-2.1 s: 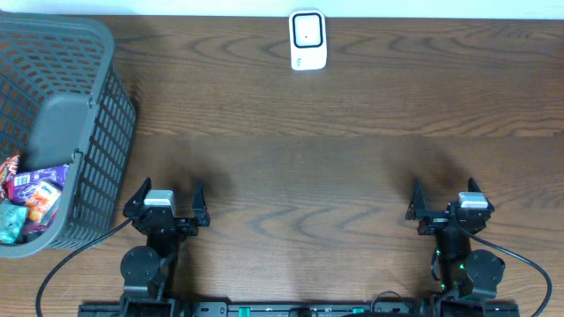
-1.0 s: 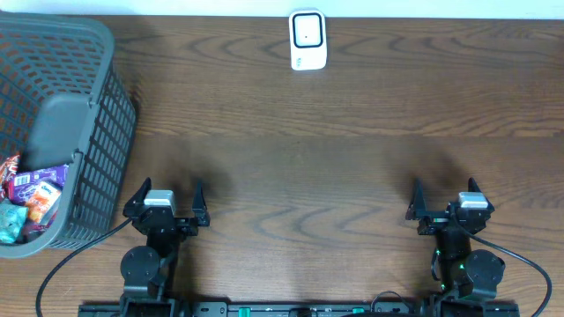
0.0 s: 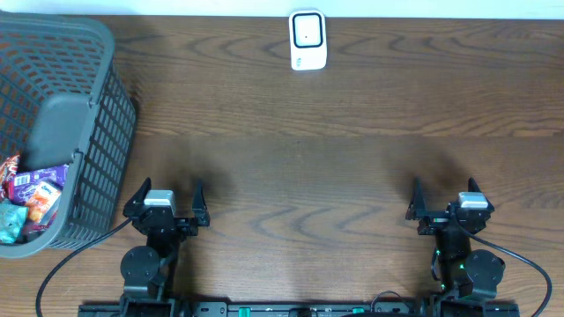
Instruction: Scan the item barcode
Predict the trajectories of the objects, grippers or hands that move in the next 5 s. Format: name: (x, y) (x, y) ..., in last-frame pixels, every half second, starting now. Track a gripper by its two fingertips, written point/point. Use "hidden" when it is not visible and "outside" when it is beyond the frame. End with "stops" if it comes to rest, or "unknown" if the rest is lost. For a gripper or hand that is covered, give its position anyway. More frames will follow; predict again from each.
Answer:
robot's left gripper: (150, 179)/(198, 181) (178, 176)/(214, 180) (111, 154)/(162, 162) outside/(20, 47) outside/(11, 123) outside/(30, 132) (12, 187)/(44, 149) (32, 203)/(64, 169) (53, 194)/(55, 192) (43, 176)/(44, 174) (33, 108)/(34, 106)

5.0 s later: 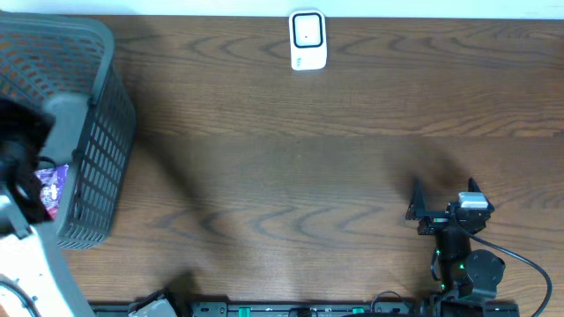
small orange tissue pack: hidden (131, 90) (205, 120) (259, 158) (270, 166) stops
purple and pink packet: (38, 199) (38, 199) (38, 199) (38, 199) (38, 199) (38, 199) (38, 199) (38, 199) (38, 199) (38, 199) (35, 158)
robot's left gripper: (25, 112)/(27, 110) (149, 94)/(152, 94) (248, 125)/(250, 126) (244, 144)/(276, 152) (155, 92)/(207, 89) outside/(41, 96) (18, 182)/(56, 148) (41, 210)/(83, 187) (48, 200)/(85, 177) (59, 198)/(79, 185) (70, 192)/(72, 190)

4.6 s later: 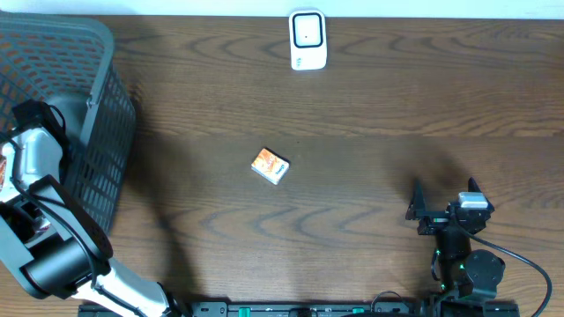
purple and pink packet: (38, 199) (34, 147) (31, 96) (101, 79) (213, 79) (294, 92) (328, 124) (349, 144) stops
red-orange candy bar: (3, 183) hidden hidden hidden hidden (22, 190) (22, 190) (22, 190) hidden hidden hidden
robot's left gripper: (60, 197)/(76, 187) (72, 185)/(74, 184) (30, 104)/(32, 102) (67, 79)/(69, 78) (217, 78)/(219, 78) (316, 106)/(318, 107) (321, 123)/(346, 130) (193, 40)/(228, 42) (1, 156)/(29, 116) (34, 208)/(54, 174) (56, 213)/(58, 211)

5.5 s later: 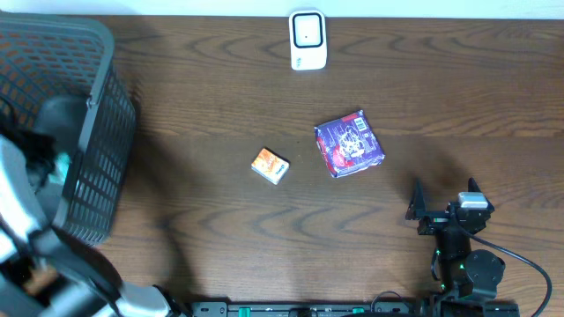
teal packet: (49, 169) (162, 126) (264, 95) (304, 139) stops
robot's left gripper: (43, 164)/(44, 160) (86, 61)/(89, 58) (274, 92)/(278, 93) (288, 121)/(311, 122) (194, 59)/(223, 53) outside/(28, 89) (11, 141)/(49, 137) (12, 170)/(47, 169) (19, 175)/(40, 175) (32, 176)/(33, 176) (10, 57)/(12, 56)

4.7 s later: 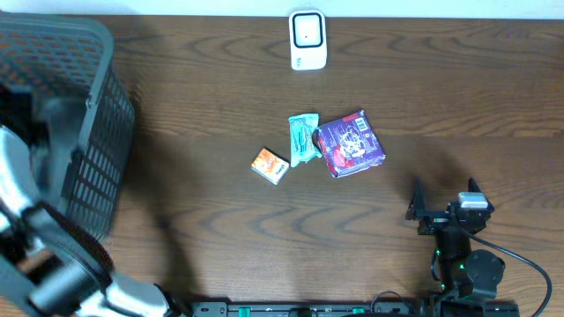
red-orange candy bar: hidden (99, 32) (224, 90) (278, 138) (284, 156) stops
robot's left gripper: (26, 147)/(28, 147) (52, 12)/(55, 12) (236, 68)/(238, 68) (282, 121)/(284, 120) (267, 125)/(299, 113) (198, 137)/(242, 127) (182, 150)/(228, 141) stops
robot's right gripper: (417, 179)/(466, 179) (417, 179)/(466, 179) (417, 179)/(466, 179) (417, 179)/(466, 179) (417, 179)/(466, 179) (417, 179)/(466, 179) (400, 181)/(443, 172) (400, 197)/(435, 166) (379, 157)/(400, 136) (312, 172)/(345, 158) (321, 159)/(359, 148)

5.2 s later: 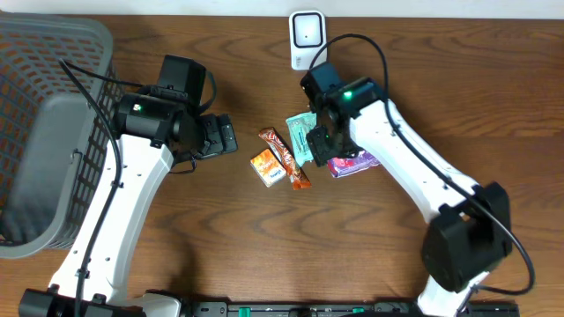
purple and pink packet: (351, 144) (351, 144) (350, 146) (348, 129) (380, 137) (391, 141) (373, 130) (328, 72) (323, 34) (378, 26) (421, 20)
teal packet: (304, 138) (304, 138) (304, 138) (300, 137) (300, 137) (300, 137) (299, 137) (295, 137) stops
robot's right gripper: (321, 157)/(349, 147) (327, 165)/(344, 155) (332, 156)/(332, 156) (350, 129)/(350, 129) (406, 129)/(421, 137) (406, 137)/(432, 143) (377, 142)/(377, 142) (333, 71)/(333, 71) (320, 33)/(320, 33) (328, 19)/(328, 19) (493, 29)/(493, 29)

